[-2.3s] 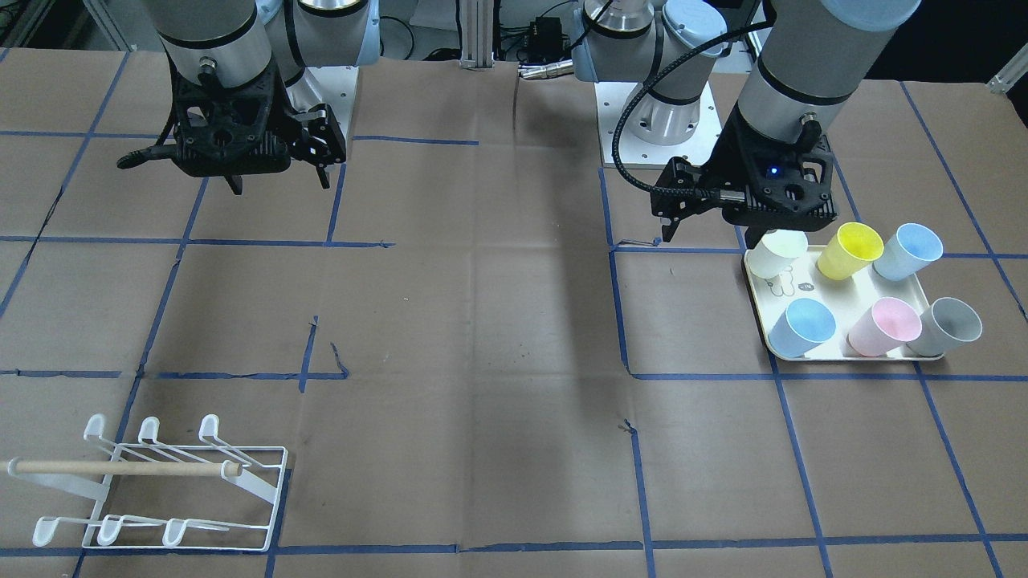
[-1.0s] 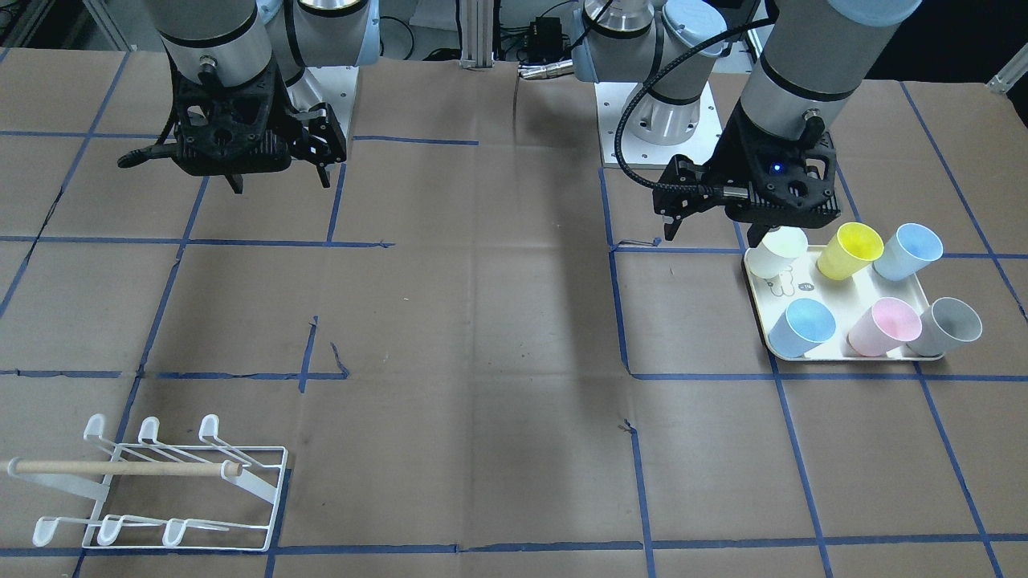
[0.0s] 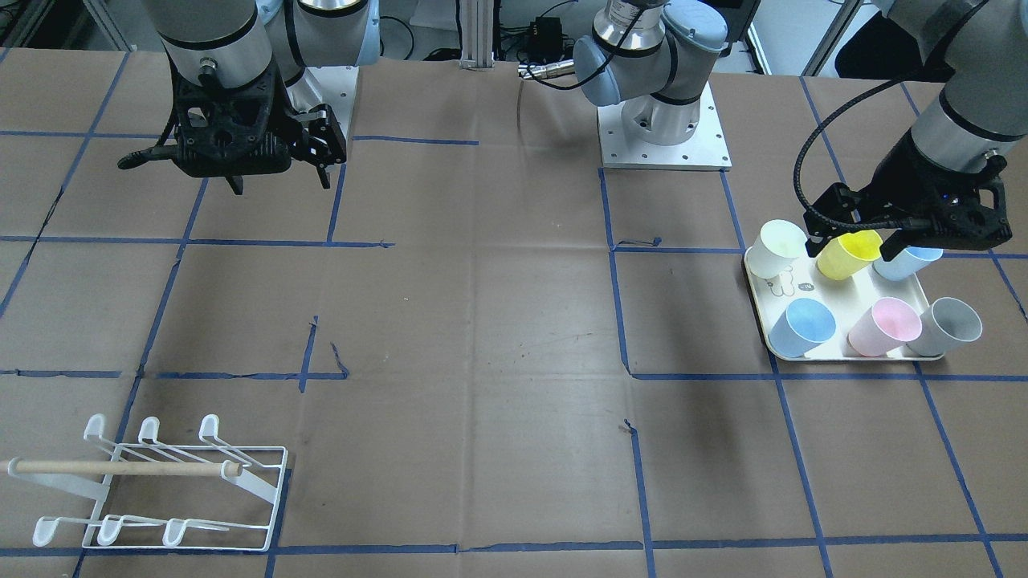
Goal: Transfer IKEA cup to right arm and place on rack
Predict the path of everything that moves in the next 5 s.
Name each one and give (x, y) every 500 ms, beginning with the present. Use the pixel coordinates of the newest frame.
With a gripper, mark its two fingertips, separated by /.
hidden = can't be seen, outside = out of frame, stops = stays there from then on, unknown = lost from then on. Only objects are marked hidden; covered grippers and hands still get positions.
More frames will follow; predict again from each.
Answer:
light blue cup: (802, 328) (802, 328) (802, 328) (802, 328) (808, 329) (821, 331) (833, 333) (829, 337) (812, 341) (796, 345) (744, 340)
robot's left gripper: (878, 255)/(810, 252) (869, 267)/(805, 264) (841, 302)/(782, 299) (814, 318)/(759, 316) (805, 319)/(753, 316) (803, 316)/(772, 315) (804, 319)/(803, 319) (841, 314)/(839, 313) (827, 306)/(825, 305) (783, 308)/(782, 307) (744, 330)/(742, 329)
robot's right gripper: (323, 183)/(245, 188) (323, 183)/(245, 189) (323, 184)/(245, 189) (324, 184)/(246, 190) (323, 185)/(245, 190) (324, 188)/(247, 193) (324, 189)/(246, 194) (321, 195)/(242, 200) (367, 247)/(290, 254) (393, 268)/(327, 279) (400, 268)/(362, 285)

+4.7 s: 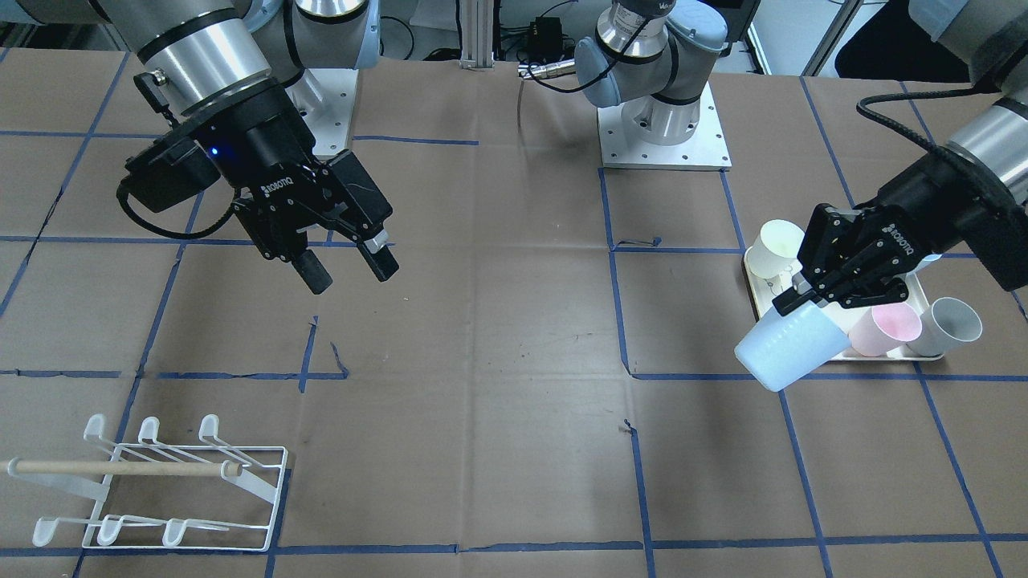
light blue cup: (790, 347) (722, 337) (654, 327) (588, 317) (551, 304) (515, 292) (505, 289) stops
robot's left gripper: (778, 312)/(776, 311) (721, 337)/(719, 335) (644, 324)/(642, 322) (574, 285)/(573, 283) (530, 263)/(529, 261) (499, 260)/(497, 259) stops
robot's right gripper: (389, 274)/(330, 286) (403, 260)/(375, 279) (402, 217)/(400, 248) (397, 210)/(404, 241) (402, 250)/(408, 269) (410, 281)/(415, 291) (430, 290)/(431, 299) (466, 300)/(462, 308) (483, 306)/(477, 314) (498, 309)/(490, 316) (501, 311)/(494, 317)

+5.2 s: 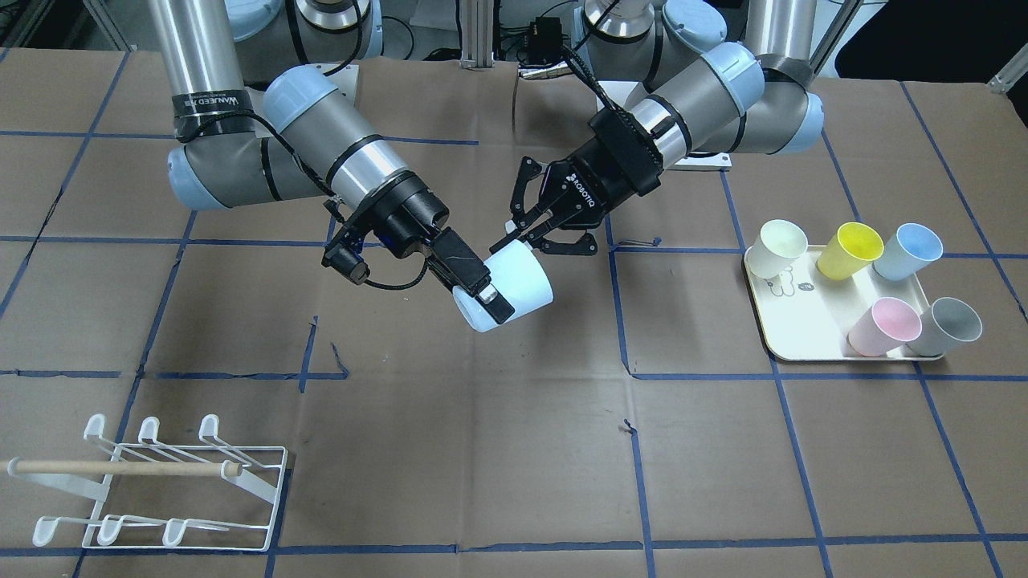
light blue cup: (504, 287) (503, 288) (494, 292) (486, 296) (457, 313) (360, 379) (276, 442) (192, 505) (142, 541) stops
robot's left gripper: (494, 258)/(492, 256) (495, 259)/(492, 256) (519, 278)/(481, 227) (570, 280)/(519, 218) (647, 282)/(595, 225) (694, 329)/(639, 288) (703, 345)/(641, 329) (718, 289)/(650, 289) (746, 226)/(674, 230) (758, 215)/(685, 216) (806, 202)/(742, 202)
robot's right gripper: (505, 314)/(499, 319) (508, 314)/(502, 318) (508, 315)/(502, 318) (506, 316)/(498, 322) (472, 337)/(456, 351) (365, 405)/(321, 426) (237, 527)/(169, 544) outside (173, 573)/outside (165, 575)/outside (149, 576)/outside

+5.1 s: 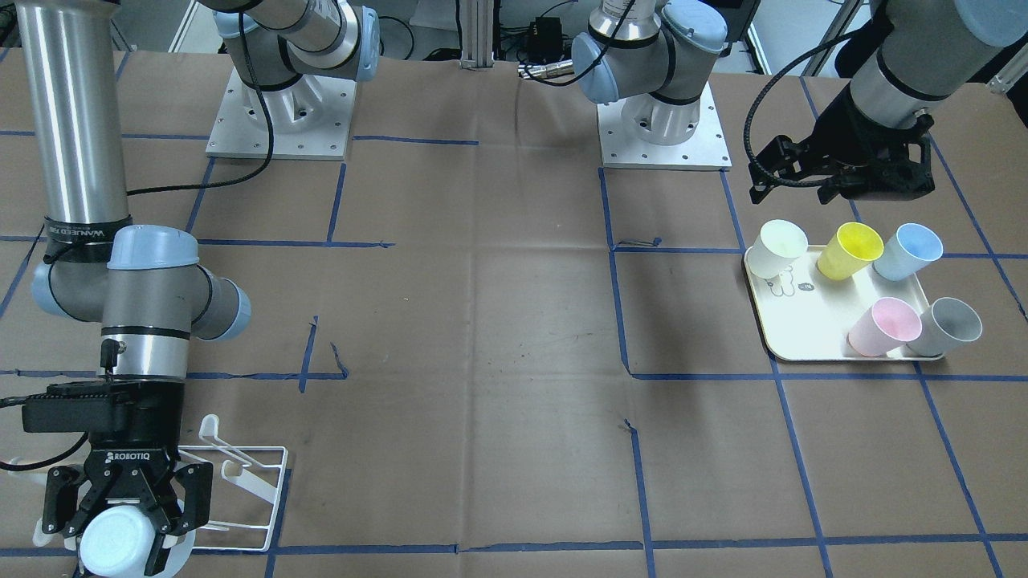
light blue cup: (135, 541) (158, 539) (180, 536) (194, 535) stops
white cup: (777, 250) (777, 250) (777, 250) (777, 250) (777, 250) (777, 250) (790, 249) (818, 247) (845, 244) (853, 282) (857, 327)
robot's left gripper: (817, 199)/(755, 199) (846, 187)/(791, 186) (823, 193)/(772, 191) (798, 220)/(749, 220) (783, 238)/(737, 238) (785, 244)/(738, 244) (775, 246)/(752, 247) (785, 252)/(784, 252) (824, 237)/(822, 237) (863, 239)/(862, 239) (878, 301)/(876, 300)
robot's right gripper: (150, 576)/(90, 576) (165, 573)/(107, 574) (182, 563)/(100, 565) (180, 562)/(88, 566) (199, 515)/(109, 529) (281, 385)/(225, 418) (303, 328)/(293, 358) (314, 322)/(316, 349) (324, 320)/(324, 347) stops

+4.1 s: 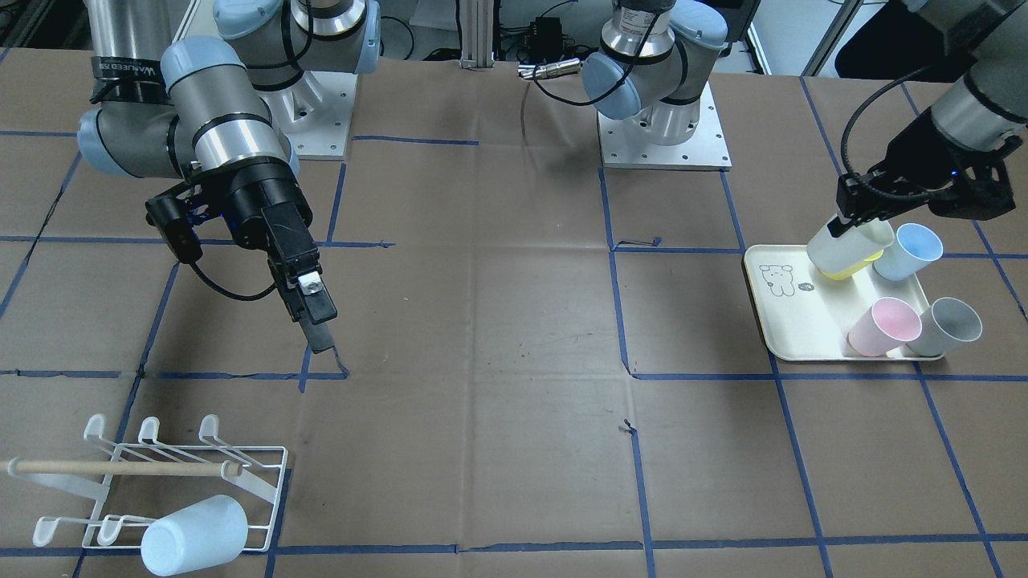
white cup: (850, 244) (854, 289) (857, 334) (849, 377) (711, 388) (596, 389) (526, 370) (505, 363) (500, 360) stops
robot's left gripper: (833, 234)/(831, 233) (868, 247)/(866, 246) (875, 309)/(873, 308) (800, 359)/(798, 358) (670, 372)/(668, 370) (582, 352)/(581, 350) (511, 335)/(509, 333) (495, 331)/(494, 330) stops
robot's right gripper: (324, 320)/(325, 347) (325, 322)/(325, 348) (326, 321)/(326, 347) (338, 318)/(336, 344) (342, 318)/(341, 343) (348, 316)/(357, 335) (371, 318)/(383, 331) (405, 326)/(414, 332) (429, 339)/(442, 337) (460, 352)/(469, 349) (479, 368)/(484, 362)

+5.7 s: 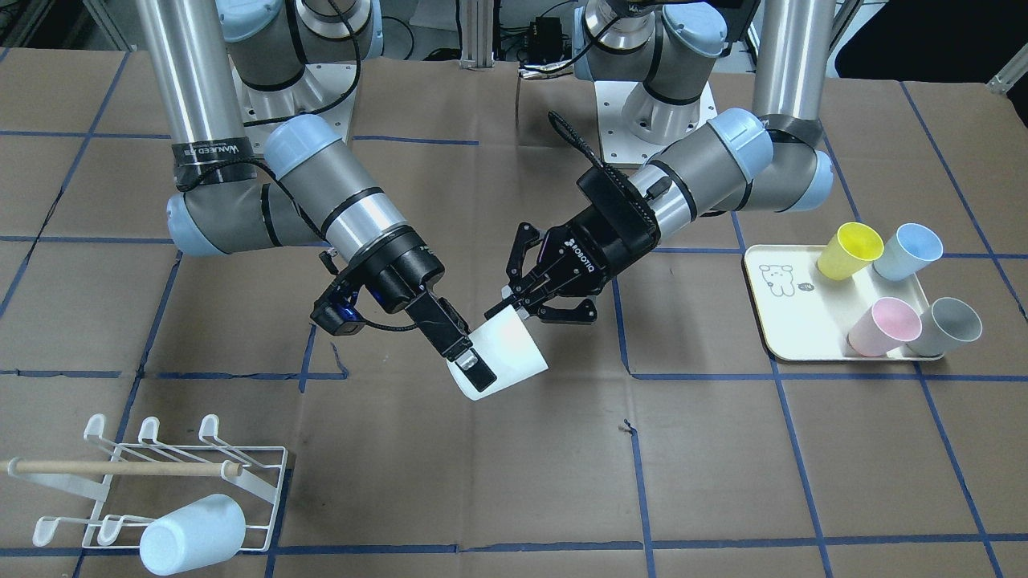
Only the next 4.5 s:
white cup: (498, 353) (499, 352) (499, 350) (461, 369) (422, 388) (377, 408) (237, 452) (110, 482) (38, 507) (0, 531)
robot's left gripper: (490, 323)/(488, 321) (489, 323)/(488, 321) (499, 333)/(482, 309) (536, 342)/(492, 283) (634, 326)/(584, 263) (694, 374)/(633, 321) (705, 419)/(633, 392) (733, 345)/(659, 335) (743, 267)/(670, 264) (737, 243)/(665, 240)
robot's right gripper: (484, 381)/(489, 373) (491, 385)/(493, 379) (493, 384)/(495, 378) (492, 383)/(494, 377) (480, 391)/(484, 385) (374, 438)/(370, 443) (245, 474)/(214, 490) (130, 499)/(69, 516) (27, 537)/outside outside

